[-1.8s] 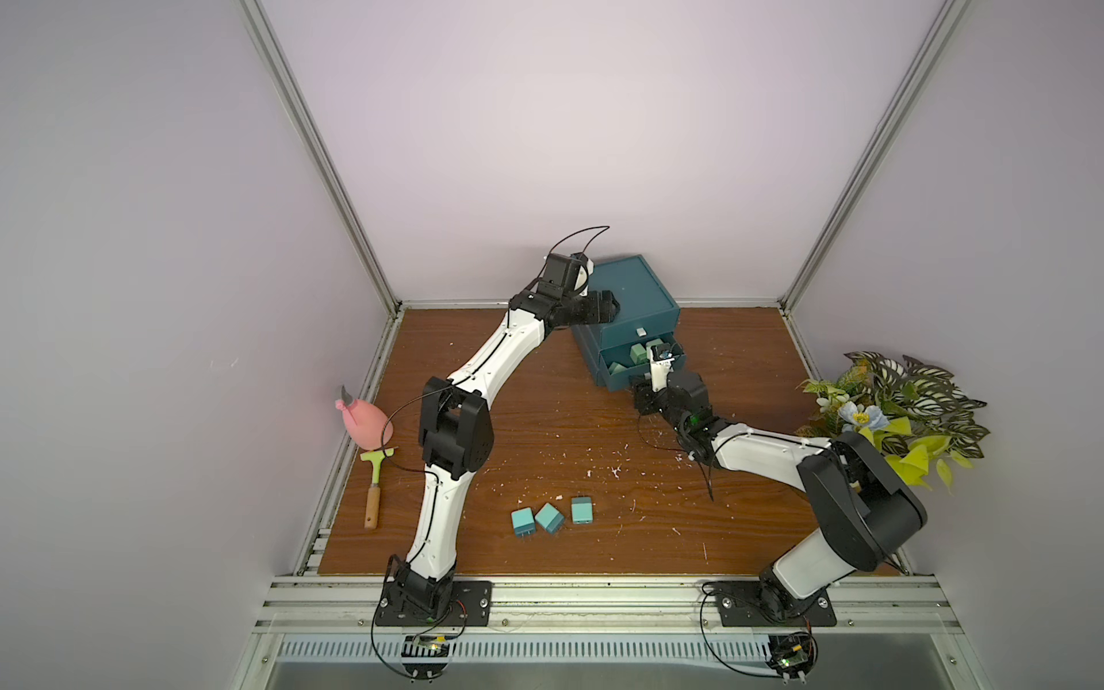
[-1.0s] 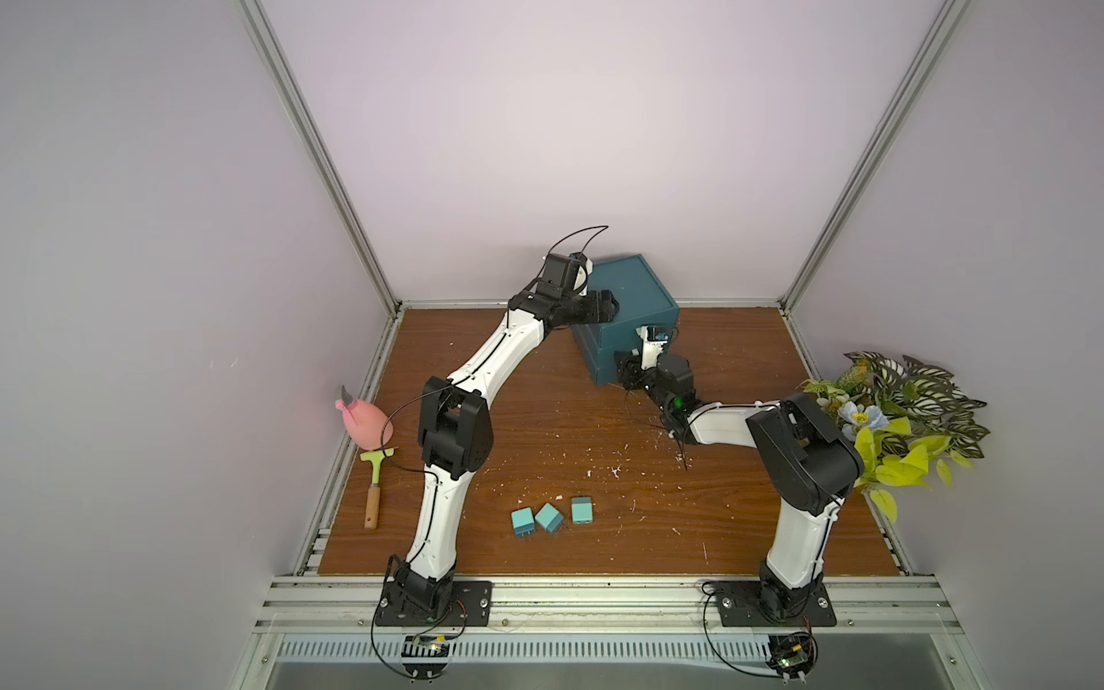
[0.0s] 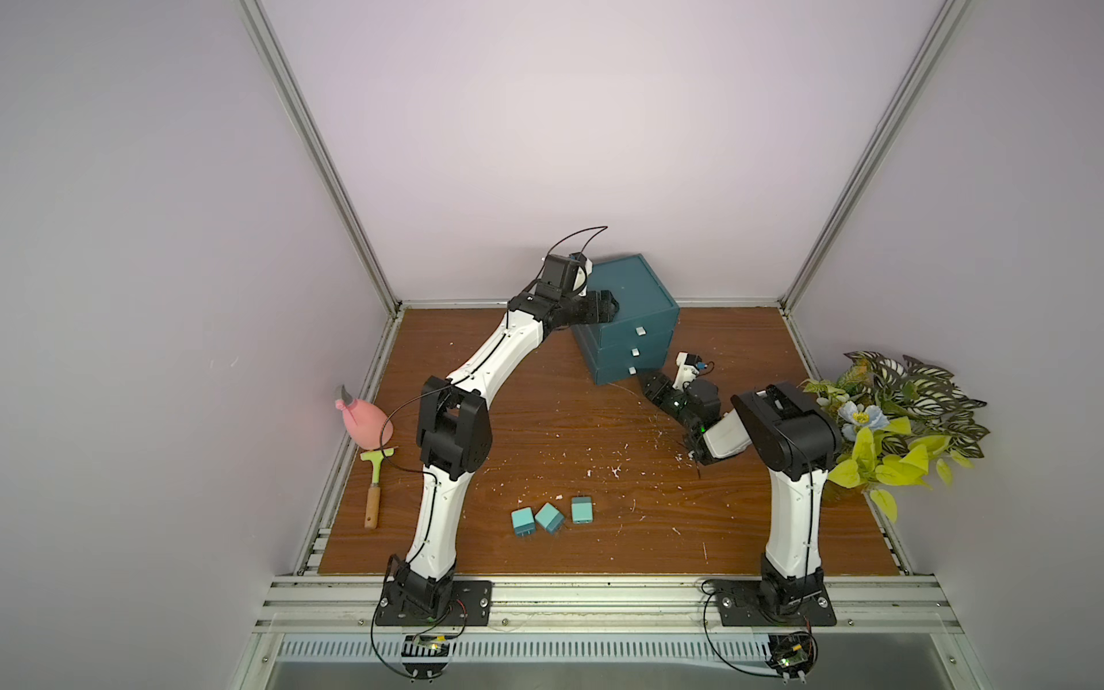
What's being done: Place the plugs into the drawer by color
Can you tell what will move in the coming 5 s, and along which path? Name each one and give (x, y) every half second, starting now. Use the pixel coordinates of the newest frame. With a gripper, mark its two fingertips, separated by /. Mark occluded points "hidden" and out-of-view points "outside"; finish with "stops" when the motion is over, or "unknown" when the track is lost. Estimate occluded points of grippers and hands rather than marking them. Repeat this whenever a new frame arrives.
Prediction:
robot's right gripper: (639, 372)/(645, 377) (632, 366)/(636, 371) (635, 371)/(635, 371) (645, 396)/(645, 396) (646, 409)/(646, 409) (640, 413)/(646, 414) (628, 430)/(642, 428) (570, 493)/(591, 474) (566, 507)/(590, 482) (576, 510)/(600, 487) (581, 504)/(596, 490)

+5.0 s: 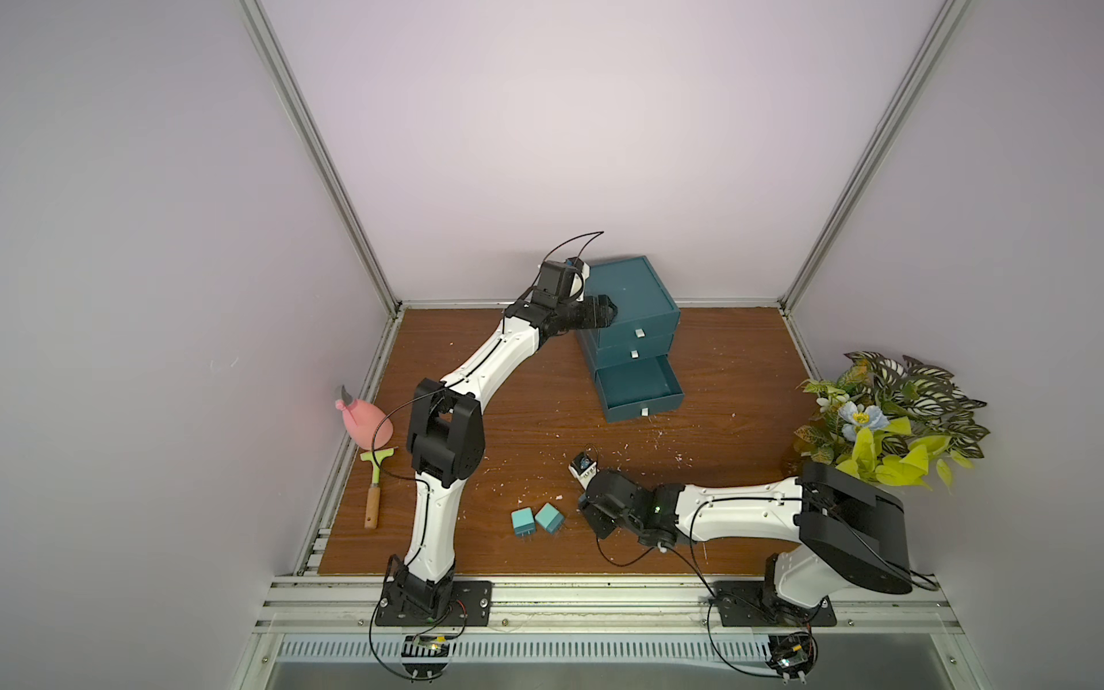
teal plug: (549, 517) (549, 517) (549, 517) (549, 517) (549, 517) (549, 517) (549, 517) (549, 517) (549, 516) (555, 504) (562, 488)
robot's right gripper: (581, 504)/(596, 490) (607, 422)/(625, 416) (610, 383)/(627, 380) (608, 392)/(625, 389) (604, 396)/(625, 392) (590, 418)/(611, 407) (554, 506)/(569, 482) (543, 525)/(558, 497) (540, 526)/(554, 500) (545, 516)/(556, 497) (582, 436)/(598, 426)

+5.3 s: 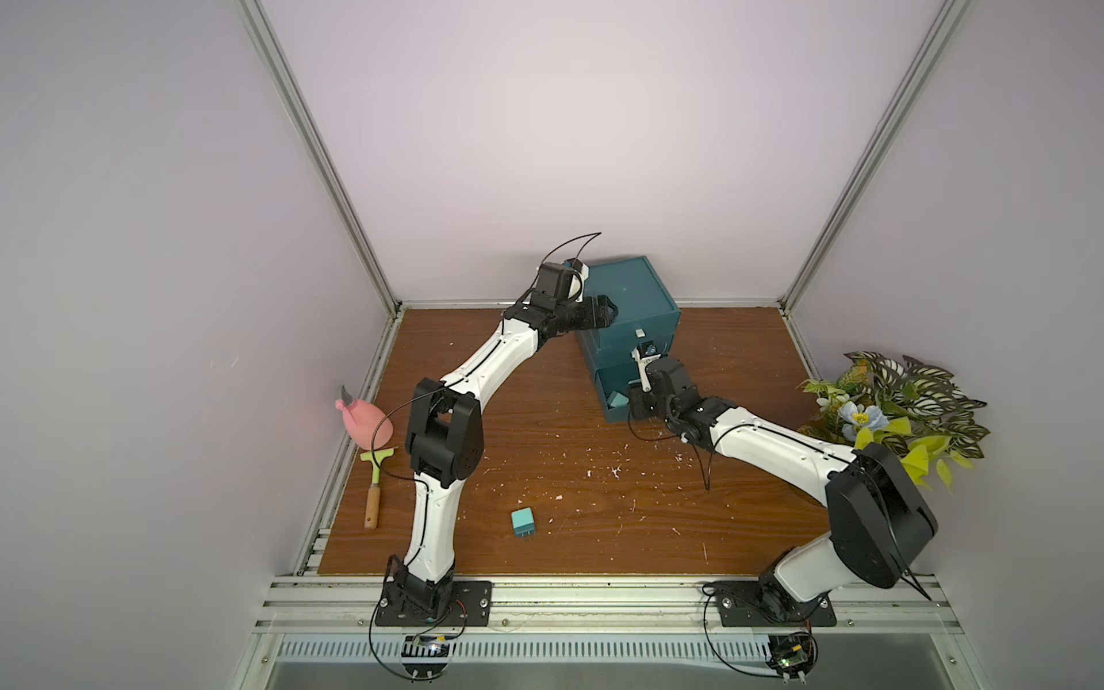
robot's right gripper: (628, 389)/(645, 384) (633, 384)/(650, 381) (633, 380)/(650, 378) (629, 386)/(648, 384) (625, 390)/(647, 385) (539, 493)/(554, 470) (502, 500)/(518, 476) (508, 517)/(525, 491) (517, 519)/(536, 493) (527, 522)/(549, 493) (540, 524)/(559, 500)

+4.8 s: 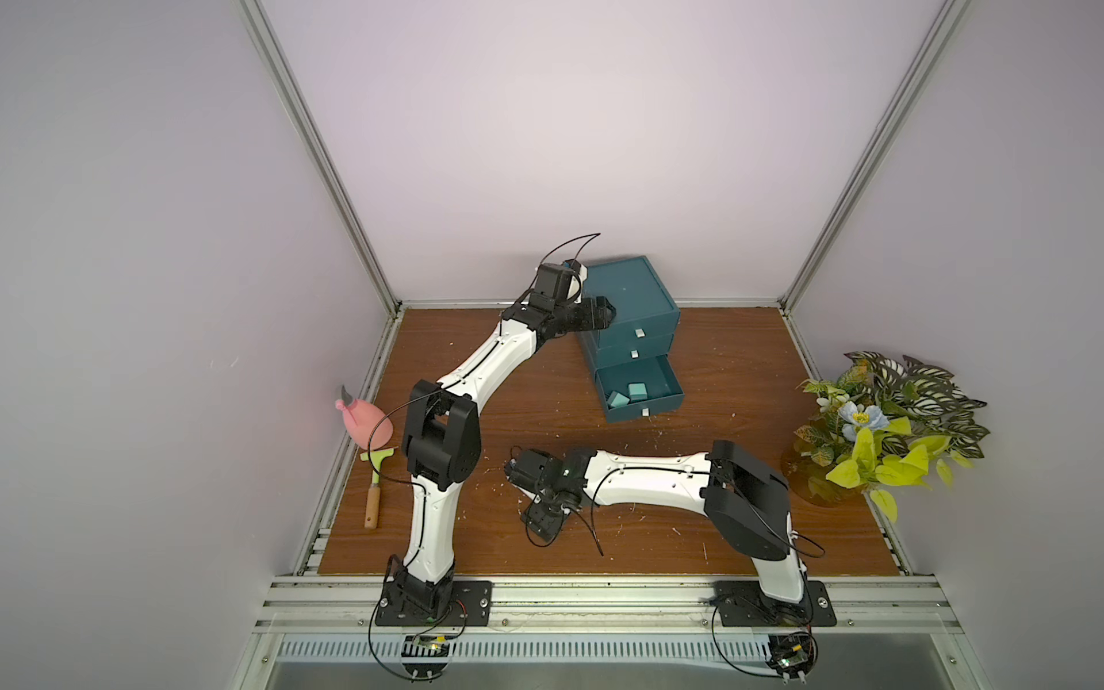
robot's left gripper: (585, 316)/(613, 311) (585, 316)/(613, 312) (585, 316)/(613, 312) (585, 316)/(613, 312) (584, 316)/(613, 312) (584, 316)/(613, 312) (579, 310)/(609, 306) (576, 292)/(609, 290) stops
robot's right gripper: (535, 524)/(556, 497) (540, 523)/(558, 502) (543, 525)/(561, 504) (549, 526)/(566, 507) (550, 521)/(564, 505) (564, 499)/(578, 486) (646, 380)/(664, 375) (660, 372)/(677, 368) (660, 382)/(677, 378) stops

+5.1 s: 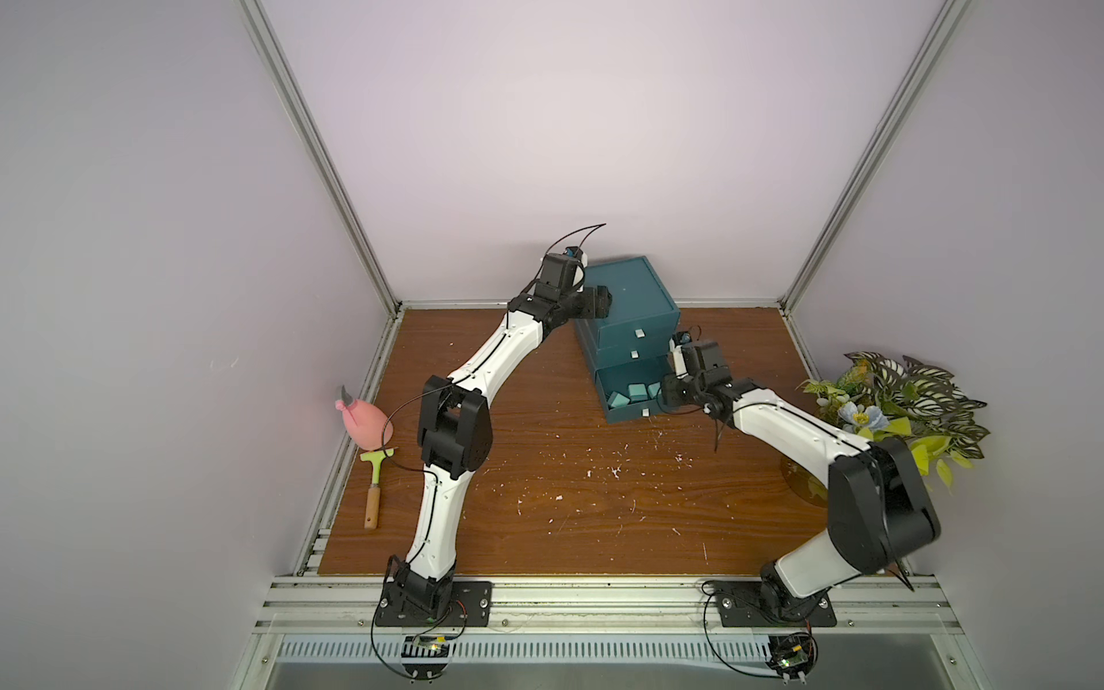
robot's right gripper: (662, 382)/(683, 380) (652, 425)/(660, 424) (652, 421)/(654, 421) (651, 425)/(651, 425) (649, 423)/(649, 423) (646, 415)/(646, 415) (643, 407)/(643, 407) (638, 393)/(638, 393) (632, 380)/(632, 380) (629, 375)/(629, 375) (639, 365)/(646, 366)

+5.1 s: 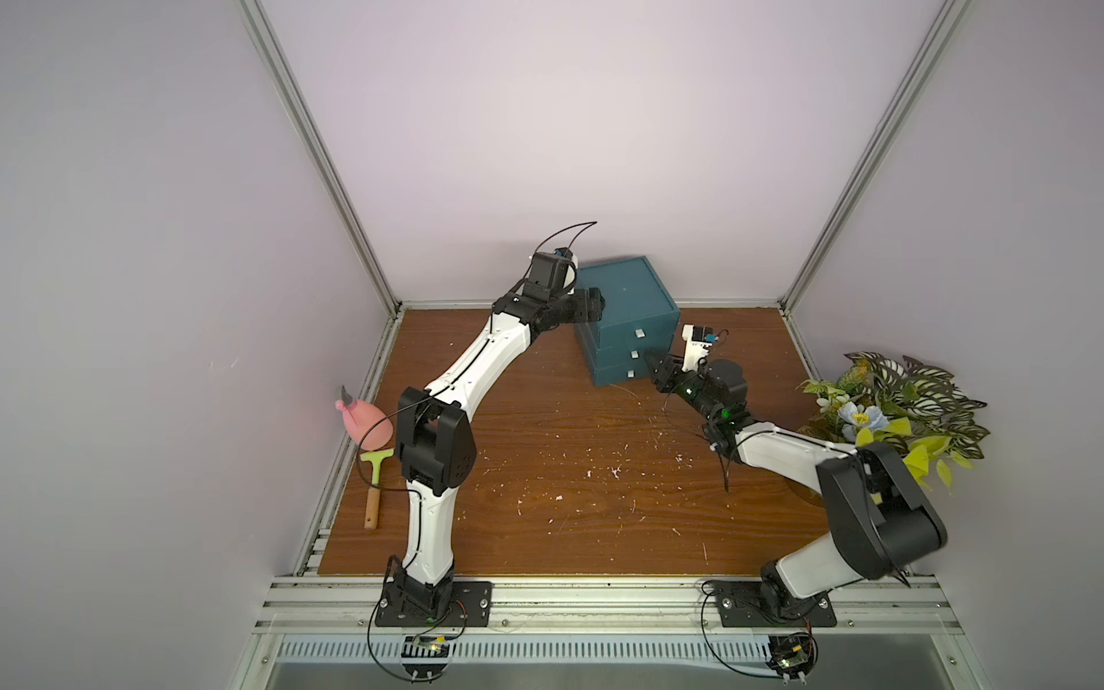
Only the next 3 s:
robot's left gripper: (571, 305)/(603, 301) (583, 304)/(614, 298) (592, 302)/(622, 296) (588, 301)/(618, 294) (583, 307)/(613, 301) (495, 386)/(536, 392) (437, 403)/(480, 402)
robot's right gripper: (646, 352)/(655, 353) (675, 290)/(694, 293) (660, 304)/(674, 308) (654, 312)/(668, 315) (648, 322)/(667, 324) (697, 432)/(738, 427) (720, 421)/(763, 422)

